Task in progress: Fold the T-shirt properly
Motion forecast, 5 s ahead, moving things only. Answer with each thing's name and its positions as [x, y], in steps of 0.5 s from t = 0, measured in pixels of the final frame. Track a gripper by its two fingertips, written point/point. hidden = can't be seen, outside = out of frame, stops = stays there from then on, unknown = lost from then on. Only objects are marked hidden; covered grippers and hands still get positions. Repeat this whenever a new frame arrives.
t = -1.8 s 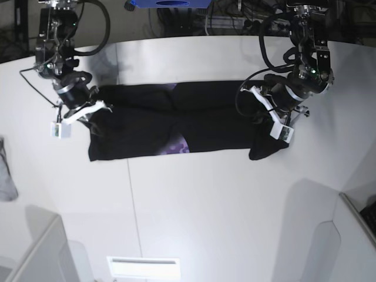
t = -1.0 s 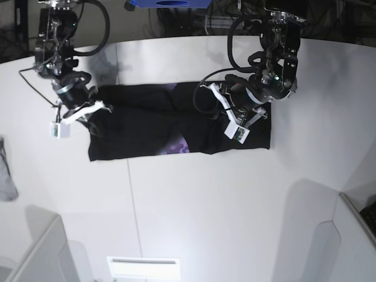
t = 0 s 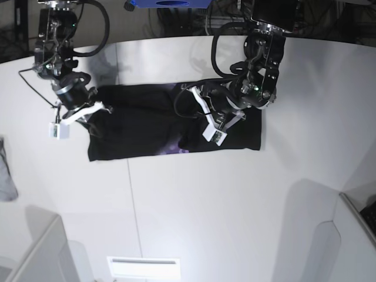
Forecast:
black T-shirt with orange and purple print: [175, 119] [175, 119] [175, 119] [175, 119] [175, 119] [175, 120] [175, 121] [179, 122] [190, 122] [202, 121] [210, 120]
robot's left gripper: [188, 115]/[187, 114] [193, 123]/[170, 112] [177, 134]/[148, 119] [292, 110]/[292, 110] [276, 112]/[276, 112] [271, 119]/[271, 119] [250, 127]/[250, 127] [244, 130]/[244, 130] [245, 129]/[245, 129] [245, 125]/[245, 125] [245, 124]/[245, 124]
robot's right gripper: [98, 139]/[98, 139] [98, 137]/[98, 137] [84, 137]/[81, 136] [90, 148]/[75, 138] [104, 134]/[88, 125] [120, 130]/[104, 124] [111, 130]/[109, 130] [120, 138]/[117, 137] [151, 141]/[148, 141] [189, 142]/[187, 142] [214, 131]/[211, 131]

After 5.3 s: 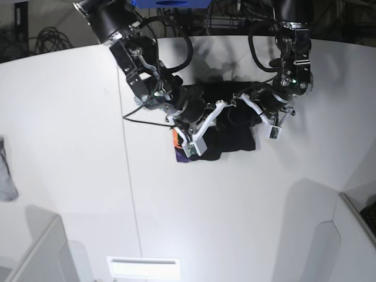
black T-shirt with orange and purple print: [214, 119] [214, 119] [214, 119] [215, 119] [217, 119] [219, 119] [220, 119] [220, 118] [222, 116] [228, 111] [231, 109]
robot's left gripper: [245, 123]/[245, 123] [250, 121]/[250, 121] [298, 83]/[298, 83] [316, 76]/[316, 76] [316, 76]/[316, 76] [316, 77]/[316, 77] [317, 77]/[316, 77] [317, 77]/[317, 77] [310, 86]/[310, 86] [309, 96]/[309, 96] [305, 115]/[280, 112]
robot's right gripper: [224, 131]/[221, 131] [223, 128]/[220, 129] [235, 128]/[214, 130] [254, 122]/[233, 126] [274, 115]/[253, 124] [290, 125]/[268, 139] [207, 122]/[207, 122] [252, 90]/[252, 90] [244, 122]/[244, 123] [255, 102]/[255, 102] [213, 125]/[213, 125]

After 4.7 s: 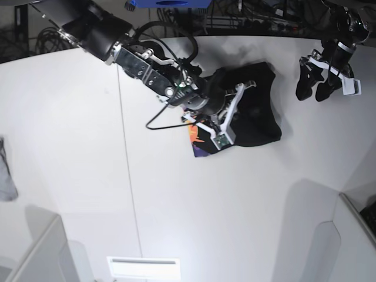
black T-shirt with orange and purple print: [231, 109] [231, 109] [231, 109] [224, 108] [217, 107] [210, 106] [203, 112] [196, 107] [190, 103] stops
robot's left gripper: [316, 101]/[300, 99] [290, 119]/[267, 123] [261, 113]/[251, 116] [254, 111]/[251, 111] [234, 122]/[231, 119] [212, 129]/[212, 124] [196, 131]/[197, 127] [180, 119]/[181, 115] [180, 121]/[181, 114] [171, 146]/[177, 117] [222, 201]/[210, 177]
robot's right gripper: [240, 119]/[240, 119] [205, 125]/[204, 125] [190, 127]/[190, 127] [153, 128]/[153, 128] [119, 115]/[119, 115] [106, 96]/[106, 96] [110, 88]/[110, 88] [112, 87]/[112, 87] [112, 87]/[112, 87] [113, 87]/[113, 87] [100, 90]/[99, 90]

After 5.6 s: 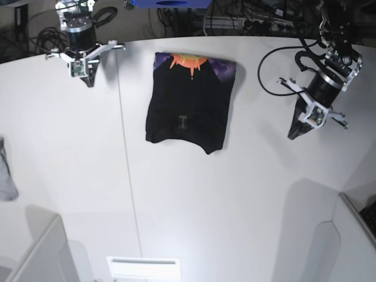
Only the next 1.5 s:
robot's left gripper: [288, 139]/[288, 139] [312, 76]/[312, 76] [315, 20]/[315, 20] outside
robot's right gripper: [90, 90]/[89, 90] [82, 62]/[82, 62] [83, 10]/[82, 10] outside

